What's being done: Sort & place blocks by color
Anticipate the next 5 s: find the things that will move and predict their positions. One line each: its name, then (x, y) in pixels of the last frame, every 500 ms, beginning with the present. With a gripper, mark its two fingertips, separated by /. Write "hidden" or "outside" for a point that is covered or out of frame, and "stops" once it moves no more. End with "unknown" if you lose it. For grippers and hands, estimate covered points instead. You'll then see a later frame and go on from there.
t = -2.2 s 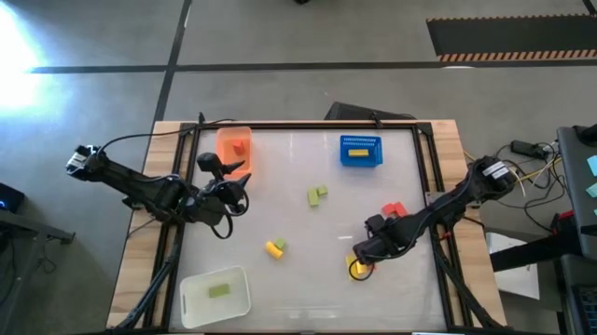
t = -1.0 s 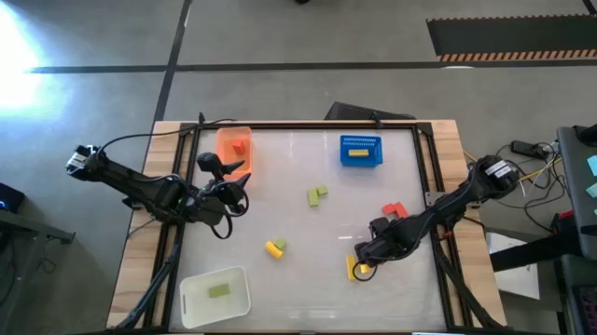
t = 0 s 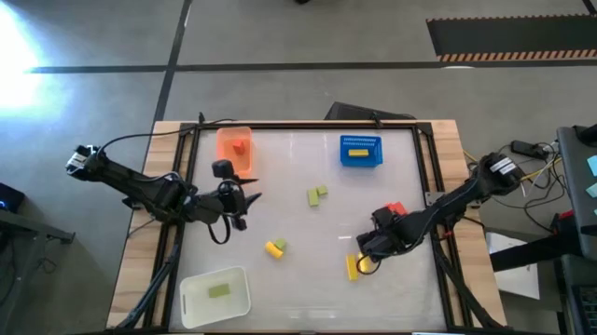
red block: hidden (340, 194) (320, 192) (307, 204) (305, 202) (303, 200) (297, 192) (275, 170) hidden hidden hidden
robot's left gripper: (259, 181)/(261, 193) (270, 195)/(272, 208) (279, 198)/(281, 211) (300, 200)/(300, 213) (303, 198)/(303, 210) (303, 199)/(303, 207) (301, 195)/(301, 203) (261, 164)/(265, 169) (230, 152)/(234, 157) stops
robot's right gripper: (374, 239)/(380, 237) (335, 198)/(339, 193) (317, 197)/(317, 190) (306, 208)/(305, 200) (302, 207)/(301, 199) (301, 204)/(301, 196) (301, 206)/(300, 187) (313, 184)/(318, 166) (324, 172)/(330, 157) stops

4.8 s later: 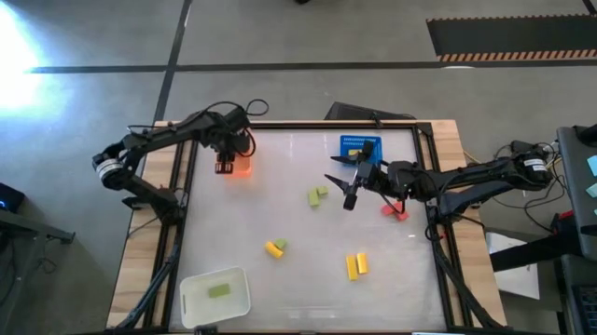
small green block: (322, 191) (322, 191) (322, 191) (322, 191) (322, 191) (322, 191) (322, 191) (322, 191) (322, 191) hidden (301, 188)
robot's left gripper: (232, 150)/(231, 156) (232, 154)/(232, 160) (232, 152)/(232, 162) (234, 151)/(235, 160) (259, 163)/(260, 171) (264, 169)/(266, 177) (265, 170)/(267, 178) (265, 169)/(267, 177) (266, 168)/(268, 176) (273, 178)/(274, 186) (287, 180)/(289, 191)
robot's right gripper: (326, 173)/(331, 158) (326, 173)/(331, 158) (325, 173)/(330, 158) (326, 175)/(330, 161) (325, 180)/(329, 167) (330, 188)/(331, 176) (325, 195)/(324, 182) (322, 195)/(321, 184) (320, 193)/(320, 187) (319, 184)/(320, 178) (300, 194)/(299, 187)

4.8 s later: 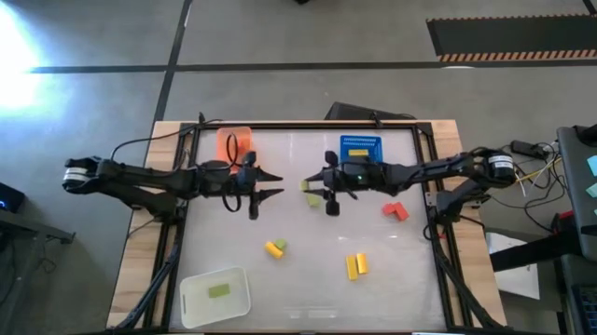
small green block: (304, 185) (296, 193) (296, 193) (296, 192) (296, 192) (296, 192) hidden hidden hidden (201, 301) (202, 301)
robot's left gripper: (283, 180)/(284, 189) (294, 189)/(293, 206) (298, 184)/(298, 201) (298, 183)/(299, 198) (298, 187)/(298, 195) (298, 187)/(298, 195) (297, 197)/(297, 204) (274, 231)/(274, 238) (223, 288)/(225, 295) (202, 301)/(204, 308) (198, 293)/(201, 303)
robot's right gripper: (304, 189)/(304, 182) (297, 196)/(297, 190) (296, 196)/(296, 189) (296, 196)/(296, 189) (297, 196)/(297, 186) (301, 199)/(301, 182) (309, 187)/(312, 171) (314, 180)/(316, 164) stops

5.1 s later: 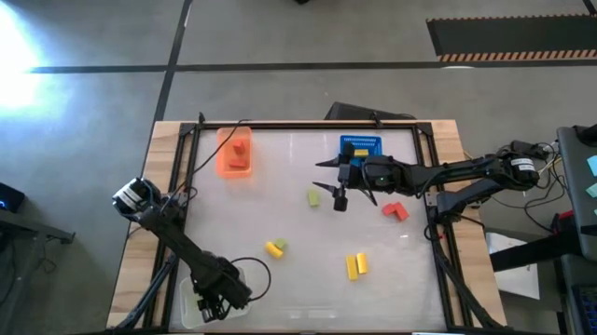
robot's left gripper: (197, 291)/(200, 303) (202, 290)/(204, 303) (234, 252)/(234, 265) (254, 207)/(254, 221) (249, 186)/(252, 198) (243, 177)/(248, 188) stops
robot's right gripper: (313, 181)/(316, 166) (313, 181)/(316, 166) (313, 189)/(315, 173) (314, 194)/(316, 179) (317, 195)/(320, 181) (329, 214)/(336, 203) (349, 251)/(361, 244) (357, 269)/(370, 263) (361, 267)/(373, 261) (365, 262)/(371, 258) (369, 255)/(374, 251)

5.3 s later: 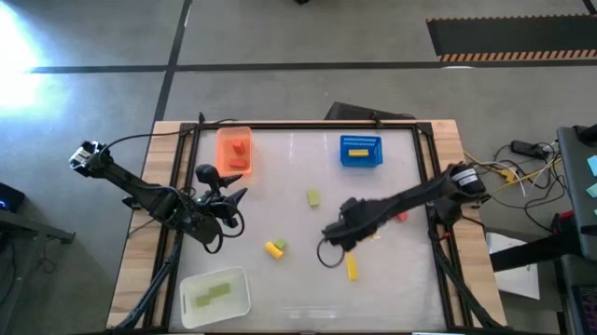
yellow cylinder block: (367, 234) hidden hidden hidden hidden hidden hidden (354, 148) hidden (354, 148) (354, 148)
robot's right gripper: (364, 229)/(369, 225) (355, 183)/(358, 178) (353, 155)/(354, 149) (354, 145)/(355, 139) (354, 149)/(354, 143) (354, 150)/(354, 143) (354, 151)/(354, 142) (344, 149)/(346, 140) (326, 166)/(330, 157) (313, 171)/(321, 164) (308, 188)/(317, 184)

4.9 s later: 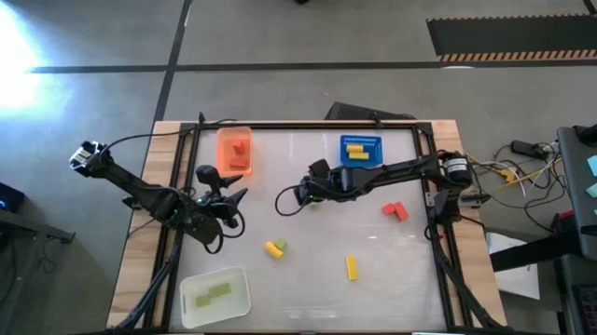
green rectangular block: (312, 197) hidden hidden hidden hidden (295, 196) (296, 202) (297, 207) stops
robot's left gripper: (242, 176)/(247, 188) (242, 176)/(247, 188) (242, 176)/(246, 188) (242, 176)/(247, 188) (248, 185)/(251, 197) (258, 191)/(262, 204) (273, 196)/(278, 210) (296, 199)/(300, 213) (301, 199)/(305, 212) stops
robot's right gripper: (308, 185)/(317, 180) (308, 195)/(318, 192) (303, 199)/(312, 195) (305, 198)/(309, 194) (304, 200)/(307, 194) (294, 200)/(295, 193) (294, 205)/(294, 198) (296, 213)/(294, 205) (296, 213)/(294, 206) (296, 214)/(295, 206) (298, 214)/(296, 195)

